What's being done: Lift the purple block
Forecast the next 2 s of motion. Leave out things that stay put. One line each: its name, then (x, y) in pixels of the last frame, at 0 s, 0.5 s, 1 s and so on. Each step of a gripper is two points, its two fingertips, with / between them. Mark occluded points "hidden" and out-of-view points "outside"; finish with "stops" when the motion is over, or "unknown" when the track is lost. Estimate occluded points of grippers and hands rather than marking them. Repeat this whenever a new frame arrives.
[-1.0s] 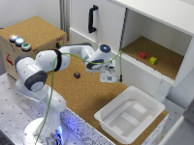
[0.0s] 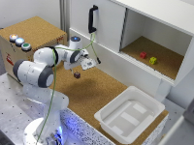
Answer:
robot gripper: (72, 73)/(83, 69) (75, 77)/(84, 71) (78, 80)/(84, 72) (76, 80)/(82, 72) (75, 80)/(81, 72)

